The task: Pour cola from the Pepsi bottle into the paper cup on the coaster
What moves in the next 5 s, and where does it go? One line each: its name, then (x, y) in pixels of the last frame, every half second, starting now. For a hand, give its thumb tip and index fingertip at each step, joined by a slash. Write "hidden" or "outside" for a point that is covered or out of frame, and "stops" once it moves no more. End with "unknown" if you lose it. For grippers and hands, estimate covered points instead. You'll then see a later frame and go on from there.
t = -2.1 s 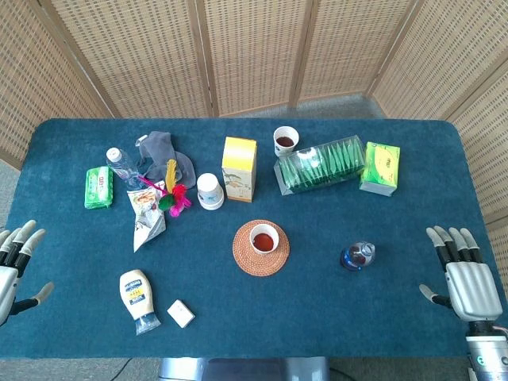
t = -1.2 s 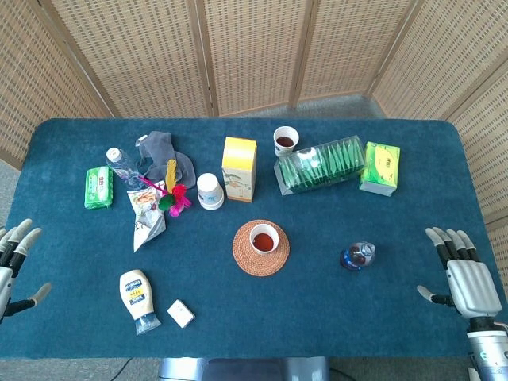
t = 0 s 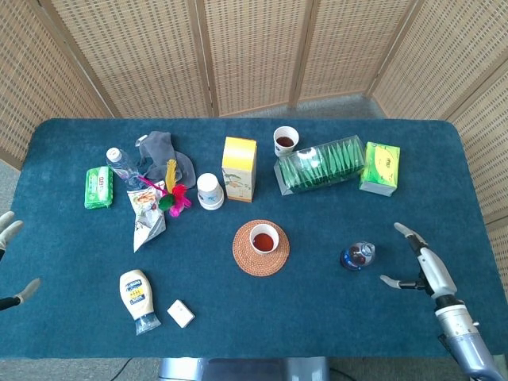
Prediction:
Pepsi bottle: (357, 256) (357, 256) (357, 256) (357, 256) (357, 255) (359, 254) (361, 254) (350, 252) (329, 249) (310, 247) (308, 237)
left robot hand: (39, 280)/(22, 222) (43, 279)/(28, 222) (47, 278)/(34, 221) (49, 277)/(36, 221) (48, 276)/(35, 220) (48, 276)/(35, 220) (49, 276)/(36, 220) (46, 275)/(32, 219) (38, 275)/(20, 217) stops
right robot hand: (381, 276)/(395, 224) (368, 277)/(380, 225) (357, 272)/(370, 222) (349, 269)/(363, 220) (346, 267)/(361, 220) (348, 259)/(361, 218) (352, 258)/(353, 235) (341, 257)/(339, 237) (318, 257)/(315, 234) (301, 259)/(294, 233) (298, 248)/(293, 223)

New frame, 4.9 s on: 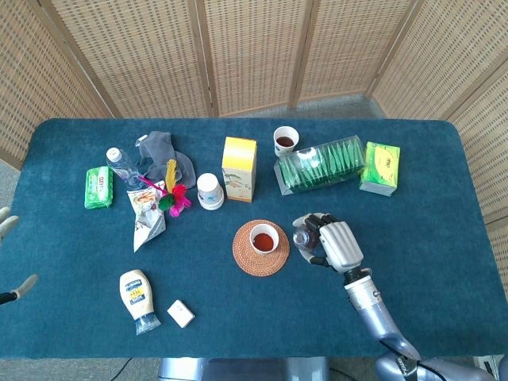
Pepsi bottle: (309, 237) (306, 233) (306, 231) (305, 227) (301, 224) (299, 223) (299, 221) (298, 221) (297, 221) (298, 219) (303, 219)
right robot hand: (299, 248)/(294, 224) (295, 245)/(288, 220) (294, 241)/(285, 216) (293, 238)/(284, 213) (290, 235)/(280, 213) (288, 234)/(277, 214) (287, 232)/(276, 213) (286, 232)/(273, 214) (285, 232)/(271, 215) (287, 230)/(272, 214) (291, 230)/(281, 211)

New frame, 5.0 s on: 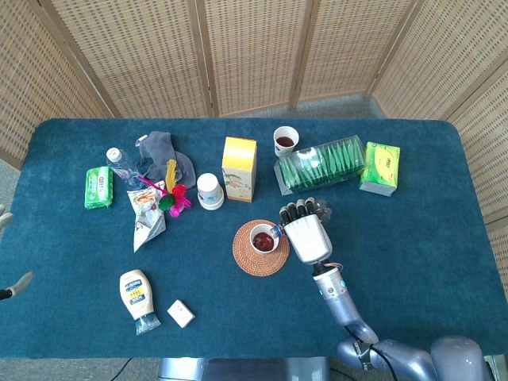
Pepsi bottle: (303, 219) (316, 221) (344, 216) (375, 219) (399, 224) (408, 231) (405, 236) (401, 239) stops
left robot hand: (33, 273)/(13, 214) (35, 274)/(16, 215) (37, 276)/(20, 217) (40, 276)/(23, 218) (41, 276)/(25, 218) (44, 276)/(30, 219) (47, 278)/(34, 220) stops
right robot hand: (291, 230)/(281, 211) (304, 231)/(300, 205) (331, 223)/(334, 198) (362, 222)/(369, 200) (385, 224)/(394, 205) (396, 227)/(405, 211) (394, 231)/(402, 216) (391, 235)/(400, 216) (378, 246)/(409, 209) (378, 248)/(408, 209) (383, 248)/(416, 209)

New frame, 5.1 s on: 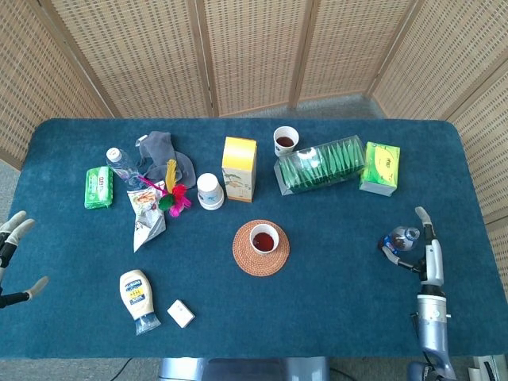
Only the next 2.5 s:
right robot hand: (383, 248)/(417, 209) (400, 243)/(438, 204) (405, 248)/(444, 199) (385, 271)/(404, 216) (392, 283)/(396, 230) (400, 283)/(406, 229)

